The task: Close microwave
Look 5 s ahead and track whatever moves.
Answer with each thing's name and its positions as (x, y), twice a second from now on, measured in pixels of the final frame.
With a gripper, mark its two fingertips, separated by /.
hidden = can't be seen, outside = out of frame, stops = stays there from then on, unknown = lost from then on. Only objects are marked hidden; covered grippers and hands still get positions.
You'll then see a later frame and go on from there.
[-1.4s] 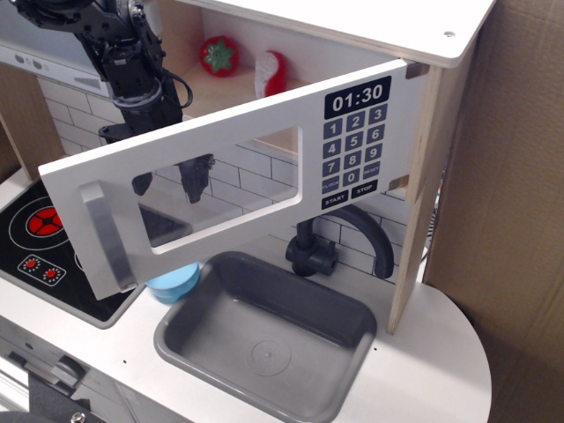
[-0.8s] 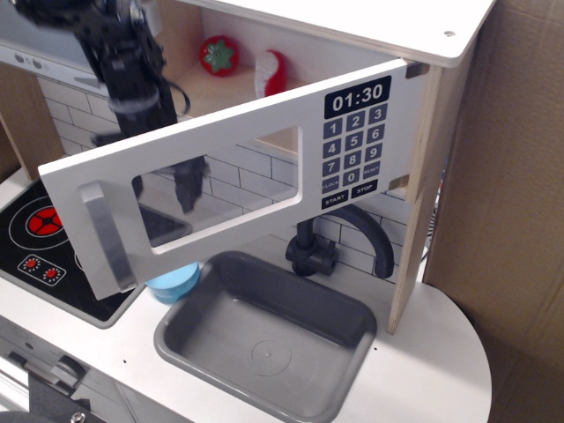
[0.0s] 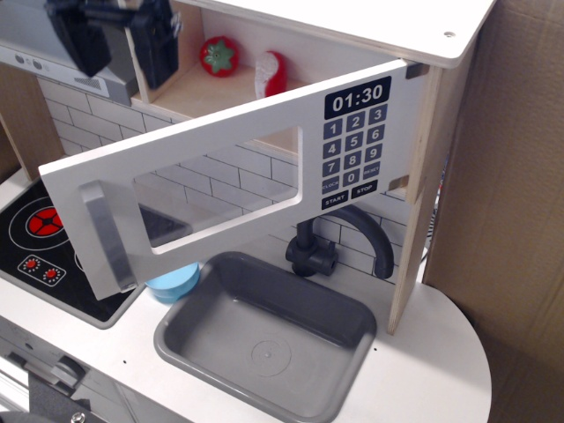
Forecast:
white microwave door: (244, 176) (244, 176) (244, 176) (240, 166) (238, 138) (238, 138) (238, 138) (243, 118) (252, 100) (264, 85) (268, 82)
black robot gripper: (91, 76)/(155, 88) (131, 81)/(193, 104) (172, 86)/(231, 119) (166, 97)/(223, 132) (123, 61)/(179, 95) (143, 142)/(216, 166) (183, 204)/(259, 223) (179, 171)/(246, 190) (184, 143)/(246, 158) (191, 123)/(250, 136) (183, 131)/(243, 143)

